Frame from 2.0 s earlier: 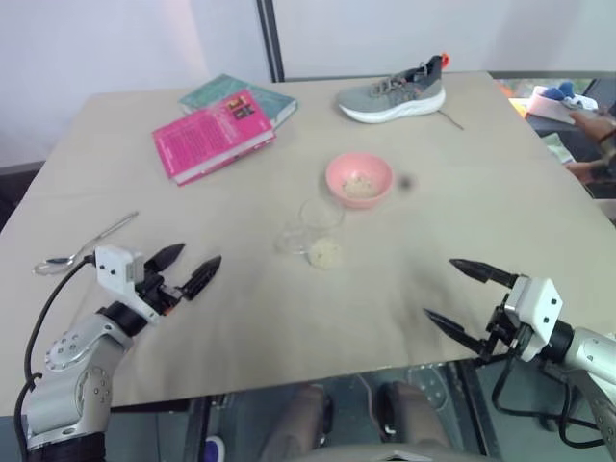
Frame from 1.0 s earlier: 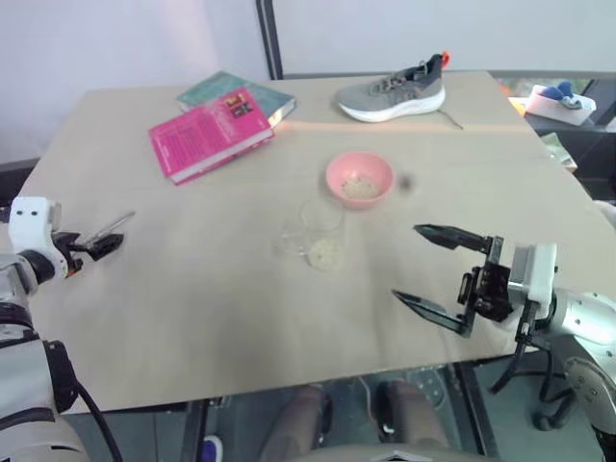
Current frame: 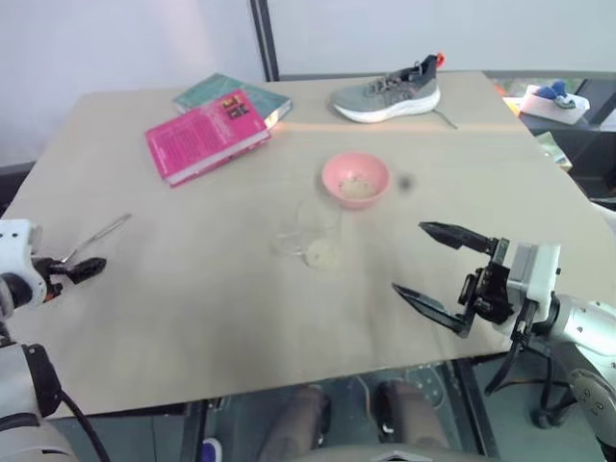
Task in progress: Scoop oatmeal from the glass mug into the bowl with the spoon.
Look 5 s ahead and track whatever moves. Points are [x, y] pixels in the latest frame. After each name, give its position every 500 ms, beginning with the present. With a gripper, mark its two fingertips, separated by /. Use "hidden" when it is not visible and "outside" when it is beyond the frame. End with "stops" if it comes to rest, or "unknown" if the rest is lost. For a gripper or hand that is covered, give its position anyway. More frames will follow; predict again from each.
metal spoon: [79, 248] [79, 248] [79, 248] [81, 256] [87, 258] [89, 259] [90, 258] [93, 257] [170, 190] [299, 116] [349, 100]
left gripper: [54, 260]/[107, 261] [74, 285]/[108, 284] [54, 232]/[98, 231] [63, 249]/[114, 253] [69, 256]/[122, 261] [75, 252]/[126, 257] [84, 248]/[119, 252] [95, 245]/[107, 246] [171, 181]/[177, 184] [296, 110]/[301, 117] [290, 130]/[301, 141]
right gripper: [418, 224]/[392, 283] [417, 225]/[391, 282] [415, 221]/[389, 278] [420, 222]/[390, 279] [417, 225]/[389, 283] [411, 244]/[391, 311] [408, 247]/[391, 315] [407, 238]/[387, 302] [379, 174]/[361, 216] [332, 86]/[323, 96] [356, 69]/[349, 72]

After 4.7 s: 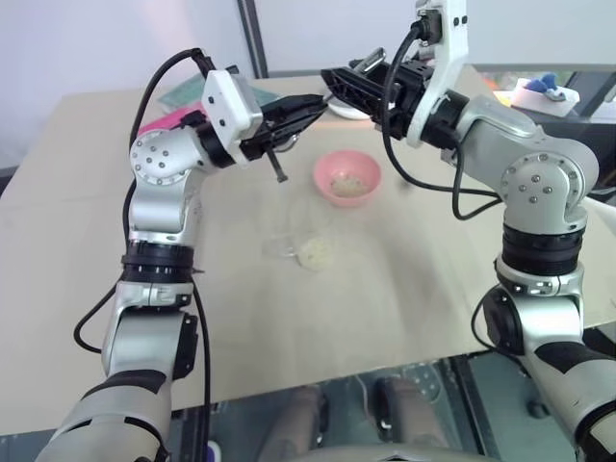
metal spoon: [327, 100] [363, 101] [399, 101] [401, 108] [405, 114] [397, 116] [369, 95] [330, 129] [307, 165] [313, 162] [336, 149]
clear glass mug: [316, 234] [316, 234] [316, 234] [316, 234] [307, 237] [297, 232] [285, 188] [289, 173] [287, 169] [285, 180] [291, 182]
scoop of oatmeal: [321, 253] [321, 253] [321, 253] [321, 253] [313, 257] [305, 253] [290, 211] [287, 195] [284, 189] [284, 191] [297, 173]
left gripper: [323, 96]/[328, 104] [268, 153]/[282, 167] [213, 210]/[237, 229] [260, 244]/[286, 258] [273, 231]/[284, 236] [271, 212]/[277, 216] [253, 172]/[260, 175] [256, 155]/[263, 157] [254, 147]/[260, 149] [251, 156]/[258, 159] [256, 161]/[263, 164]
right gripper: [327, 68]/[321, 72] [375, 69]/[368, 72] [423, 69]/[416, 72] [423, 77]/[417, 80] [425, 85]/[419, 88] [416, 87]/[410, 90] [380, 62]/[373, 66] [326, 108]/[320, 113] [300, 144]/[295, 150] [316, 140]/[310, 143] [348, 125]/[342, 127]

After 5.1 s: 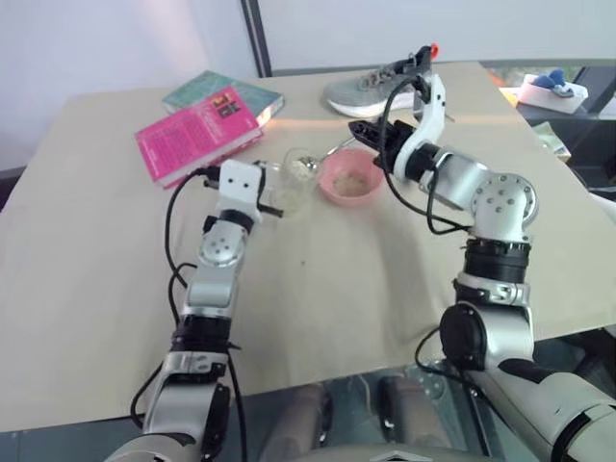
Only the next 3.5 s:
metal spoon: [342, 145] [366, 129] [364, 138] [365, 125] [334, 134] [297, 169] [265, 193] [250, 198]
clear glass mug: [293, 182] [291, 178] [280, 179] [271, 181] [273, 188] [279, 192] [258, 197] [242, 201]
scoop of oatmeal: [299, 169] [321, 151] [335, 174] [344, 184] stops
left gripper: [257, 162]/[264, 165] [257, 159]/[264, 162] [245, 161]/[251, 163] [233, 166]/[240, 168] [237, 173]/[243, 175] [244, 179]/[251, 181] [221, 192]/[229, 194] [196, 214]/[223, 212]
right gripper: [354, 121]/[348, 124] [382, 106]/[376, 109] [371, 117]/[365, 120] [369, 106]/[363, 110] [338, 112]/[331, 116] [309, 132]/[286, 150] [351, 176]/[327, 216] [391, 208]/[372, 258]

